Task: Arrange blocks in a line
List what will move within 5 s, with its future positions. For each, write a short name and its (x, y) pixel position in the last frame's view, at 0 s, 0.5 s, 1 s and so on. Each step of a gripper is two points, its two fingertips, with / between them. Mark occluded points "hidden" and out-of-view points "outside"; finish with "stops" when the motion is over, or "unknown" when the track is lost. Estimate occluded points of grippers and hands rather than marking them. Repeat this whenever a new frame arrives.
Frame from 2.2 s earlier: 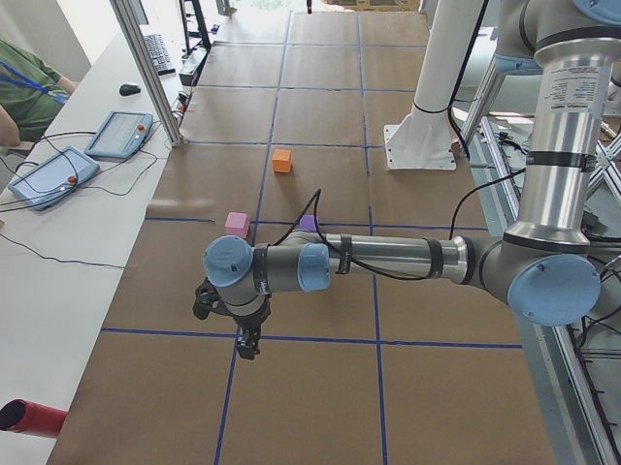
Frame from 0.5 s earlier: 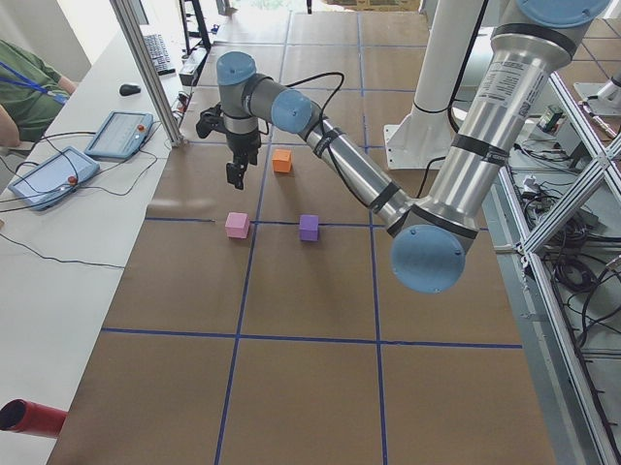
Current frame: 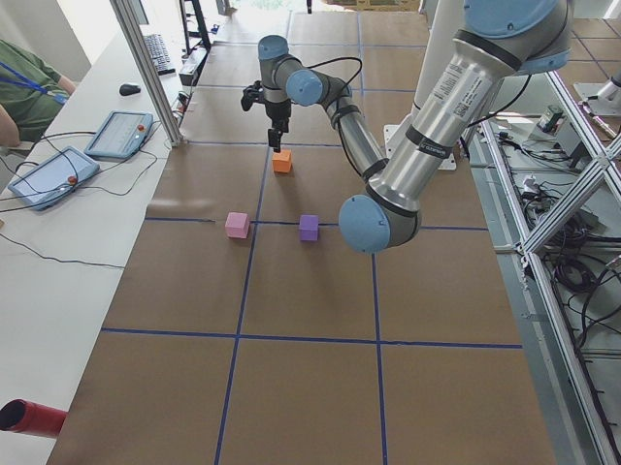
orange block: (281, 161) (281, 161) (281, 161) (281, 161) (281, 160) (281, 159) (280, 157) (280, 157) (276, 168) (269, 189) (271, 204)
robot's left gripper: (276, 153)/(285, 134) (289, 154)/(295, 136) (282, 156)/(286, 140) (282, 160)/(285, 145) (283, 167)/(286, 152) (284, 168)/(287, 153) (284, 167)/(285, 154) (281, 157)/(282, 148) (279, 173)/(280, 164) (269, 196)/(271, 187) (271, 214)/(273, 204)

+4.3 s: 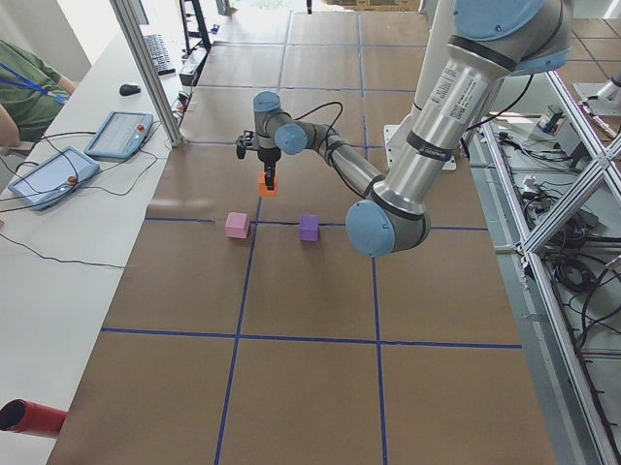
orange block: (268, 184) (271, 199) (273, 214) (276, 220) (278, 225) (278, 226) (278, 227) (278, 227) hidden hidden hidden
robot's left gripper: (271, 189)/(272, 180) (269, 210)/(271, 200) (275, 221)/(277, 211) (279, 227)/(281, 217) (279, 230)/(281, 220) (278, 233)/(281, 214) (269, 225)/(272, 205) (256, 207)/(262, 186) (226, 228)/(237, 206) (219, 298)/(233, 269) (243, 341)/(257, 308)

